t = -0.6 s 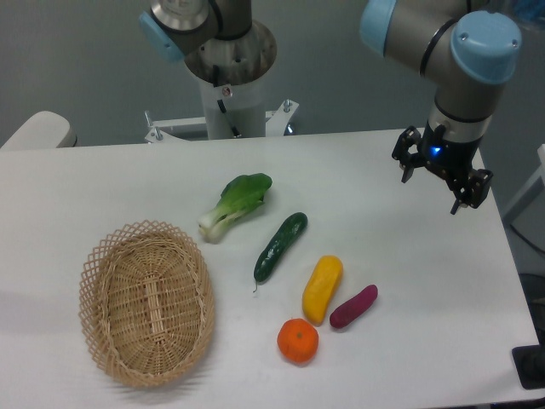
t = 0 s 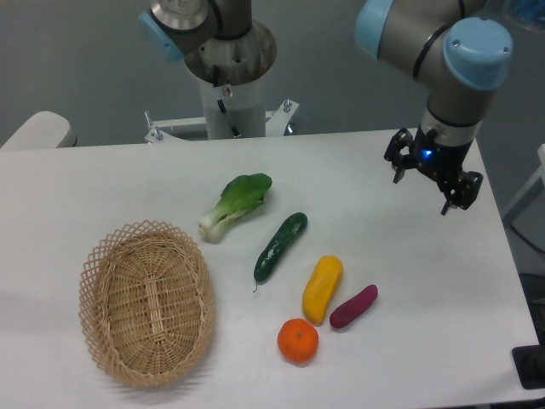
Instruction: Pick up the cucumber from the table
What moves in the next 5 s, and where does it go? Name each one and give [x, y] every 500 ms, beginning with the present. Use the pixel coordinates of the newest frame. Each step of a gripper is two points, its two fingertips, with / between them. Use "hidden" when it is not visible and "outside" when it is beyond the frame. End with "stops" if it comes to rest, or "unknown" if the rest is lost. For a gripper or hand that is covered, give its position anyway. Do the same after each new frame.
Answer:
dark green cucumber: [280, 247] [280, 247] [280, 247] [280, 247] [280, 247] [280, 247] [280, 247] [285, 249] [298, 251] [360, 238] [417, 211]
gripper: [445, 210]/[401, 181] [414, 201]/[373, 173] [351, 205]/[309, 185] [313, 224]/[272, 206] [304, 241]/[266, 223] [298, 243]/[261, 224] [295, 249]/[262, 232] [286, 248]/[277, 243] [295, 253]/[289, 249] [371, 238]/[364, 234] [428, 211]/[422, 206]

